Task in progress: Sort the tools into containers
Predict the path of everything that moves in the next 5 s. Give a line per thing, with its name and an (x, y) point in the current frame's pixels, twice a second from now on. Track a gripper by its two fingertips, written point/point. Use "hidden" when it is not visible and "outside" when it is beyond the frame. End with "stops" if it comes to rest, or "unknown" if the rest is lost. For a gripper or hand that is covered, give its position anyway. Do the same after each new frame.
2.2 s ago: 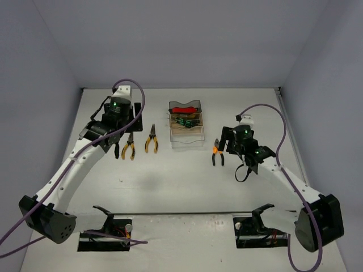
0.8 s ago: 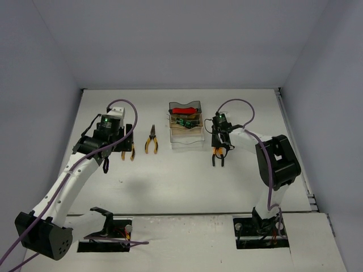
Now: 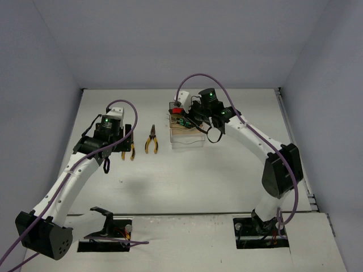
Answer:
orange and black pliers: hidden (186, 131) (186, 135) (186, 140) stops
yellow needle-nose pliers: (152, 139) (152, 139) (152, 139) (152, 139) (152, 139) (152, 139) (152, 139) (154, 134) (163, 123) (182, 121) (187, 127)
robot's left gripper: (110, 143)/(125, 144) (108, 143)/(123, 144) (108, 144)/(123, 144) (110, 144)/(125, 145) (133, 130)/(146, 129) (149, 134)/(160, 133) (149, 133)/(156, 133) (151, 136)/(153, 136) (156, 110)/(157, 109) (176, 111)/(177, 110) (179, 119)/(180, 117)
robot's right gripper: (186, 119)/(188, 116) (178, 131)/(178, 127) (177, 134)/(177, 131) (179, 138)/(179, 130) (196, 125)/(204, 116) (213, 144)/(224, 137) (215, 147)/(228, 139) (214, 147)/(229, 140) (215, 147)/(230, 139) (217, 147)/(232, 139) (218, 148)/(233, 140)

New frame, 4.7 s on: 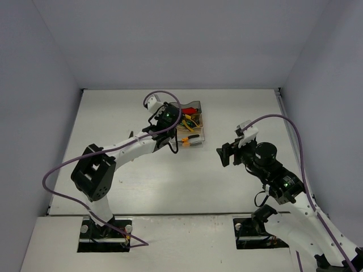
yellow needle-nose pliers: (186, 121) (188, 130) (188, 132) stops
robot's left gripper: (177, 112)/(179, 110) (179, 119)/(181, 118) (182, 125)/(183, 123) (178, 129)/(184, 121) (166, 116)/(177, 110) (150, 118)/(159, 117) (122, 131)/(132, 130) (113, 137)/(124, 137) stops
robot's right gripper: (218, 148)/(233, 140) (218, 148)/(233, 140) (217, 149)/(233, 141) (217, 150)/(233, 141) (217, 150)/(233, 141) (211, 152)/(224, 143) (178, 138)/(185, 126) (169, 138)/(173, 126) (169, 134)/(175, 123) (169, 136)/(175, 125) (169, 139)/(174, 128)

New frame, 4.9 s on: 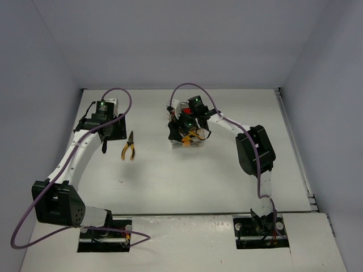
yellow needle-nose pliers: (129, 146) (129, 146) (129, 146) (129, 146) (129, 146) (130, 147) (147, 124) (180, 121) (192, 117) (186, 118) (187, 121)
robot's left gripper: (111, 137)/(123, 136) (112, 138)/(123, 137) (116, 142)/(127, 141) (125, 134)/(135, 134) (127, 141)/(136, 141) (132, 142)/(134, 142) (143, 118)/(144, 117) (180, 115)/(181, 115) (193, 110)/(195, 111) (187, 114)/(188, 114) (180, 112)/(182, 112)
robot's right gripper: (169, 139)/(174, 128) (170, 141)/(174, 130) (173, 125)/(181, 114) (197, 131)/(210, 120) (208, 145)/(222, 134) (208, 146)/(223, 136) (210, 146)/(225, 136) (213, 146)/(229, 136) (216, 149)/(231, 139) stops

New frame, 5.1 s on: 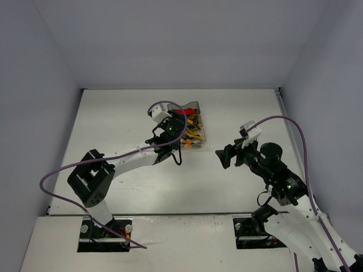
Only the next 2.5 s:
yellow needle-nose pliers: (188, 122) (188, 130) stops
robot's left gripper: (181, 118)/(182, 116) (181, 126)/(182, 125) (184, 129)/(185, 127) (183, 131)/(186, 127) (176, 130)/(184, 123) (128, 118)/(147, 114)
robot's right gripper: (216, 150)/(232, 141) (217, 152)/(233, 143) (217, 153)/(233, 143) (217, 153)/(233, 143) (218, 152)/(236, 142) (239, 139)/(261, 138)

